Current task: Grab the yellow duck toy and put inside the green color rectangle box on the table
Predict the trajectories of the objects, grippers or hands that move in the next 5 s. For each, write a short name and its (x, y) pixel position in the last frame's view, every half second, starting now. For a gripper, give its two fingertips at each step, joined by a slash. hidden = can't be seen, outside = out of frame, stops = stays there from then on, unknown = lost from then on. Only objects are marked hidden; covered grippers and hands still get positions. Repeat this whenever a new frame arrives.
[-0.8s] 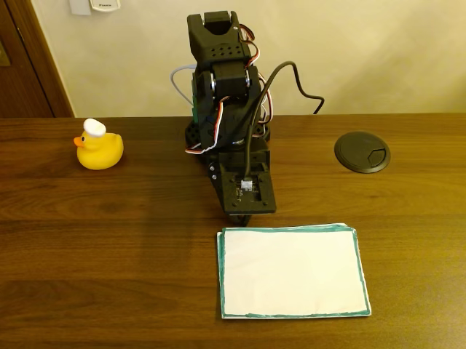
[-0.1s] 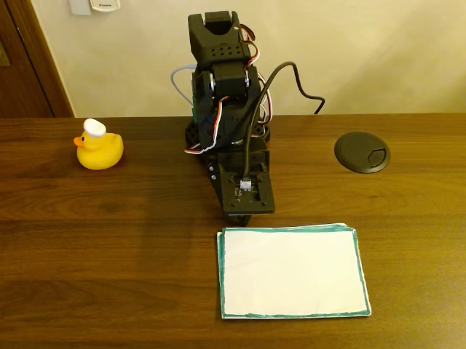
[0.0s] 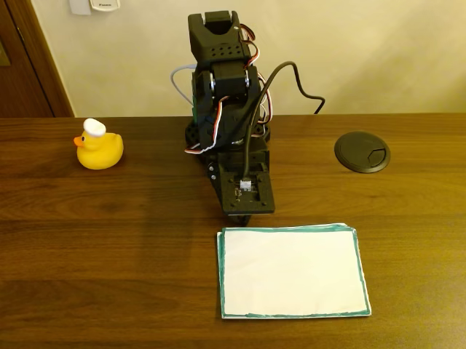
yellow rubber duck with white hat: (99, 147) (99, 147) (99, 147) (99, 147) (99, 147) (98, 147) (96, 149) (90, 155) (194, 205) (286, 251) (298, 262)
gripper: (243, 219)/(243, 219) (242, 217)/(226, 217) (219, 201)/(178, 199) (147, 202)/(96, 187) (51, 210)/(23, 182) (80, 134)/(83, 108) (94, 162)/(97, 136) (94, 168)/(95, 158) (176, 230)/(164, 225) (306, 263)/(294, 263) (310, 261)/(262, 259)

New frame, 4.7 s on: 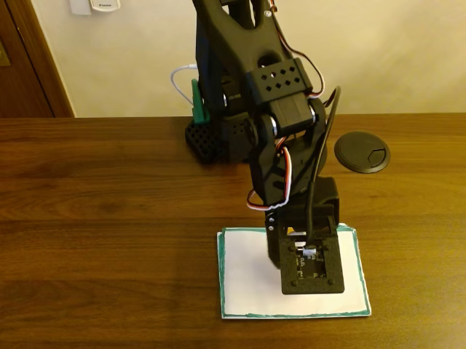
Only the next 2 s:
gripper: (311, 269)/(289, 268) (308, 239)/(257, 238) (217, 224)/(217, 224) (228, 225)/(227, 225) (225, 220)/(225, 220)

